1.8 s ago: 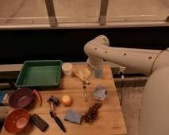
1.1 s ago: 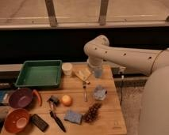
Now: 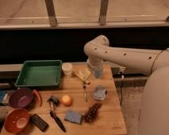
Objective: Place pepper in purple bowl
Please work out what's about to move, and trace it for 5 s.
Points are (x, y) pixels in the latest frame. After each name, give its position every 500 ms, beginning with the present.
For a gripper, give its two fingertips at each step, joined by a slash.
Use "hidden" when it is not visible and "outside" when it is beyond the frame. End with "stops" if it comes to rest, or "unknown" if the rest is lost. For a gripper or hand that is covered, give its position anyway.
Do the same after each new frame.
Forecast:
robot's right gripper: (86, 80)/(99, 70) (80, 82)/(92, 70) (62, 88)/(74, 74) (61, 88)/(73, 74) (55, 95)/(66, 79) (46, 102)/(56, 86) (39, 105)/(48, 89) (38, 106)/(47, 90) (36, 108)/(44, 91) (33, 108)/(41, 93) (30, 109)/(38, 94)

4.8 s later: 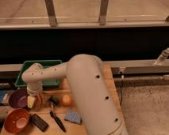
red chili pepper: (38, 97) (38, 97) (39, 97) (39, 96) (43, 94) (47, 92) (48, 86) (45, 81) (38, 82) (30, 82) (28, 83)
purple bowl: (21, 98) (21, 98) (20, 99) (20, 99) (16, 100) (13, 102) (11, 102) stops
robot's right gripper: (31, 108)/(39, 93) (31, 110)/(39, 96) (35, 105)/(39, 100) (37, 102)/(38, 101) (37, 103)/(38, 102) (45, 97)/(46, 96) (50, 88)/(51, 87) (47, 83)/(47, 82) (38, 84)/(38, 83) (32, 85)/(32, 84) (28, 86)/(29, 85)

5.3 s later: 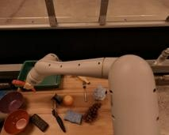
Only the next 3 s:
red chili pepper: (24, 85) (18, 87) (15, 88) (11, 90) (6, 93) (5, 95) (8, 100)
robot's right gripper: (25, 87)/(26, 86) (20, 89)/(20, 88) (15, 89)/(15, 87) (9, 91)/(9, 90) (3, 96)/(3, 93) (0, 103)/(2, 90) outside/(1, 89)

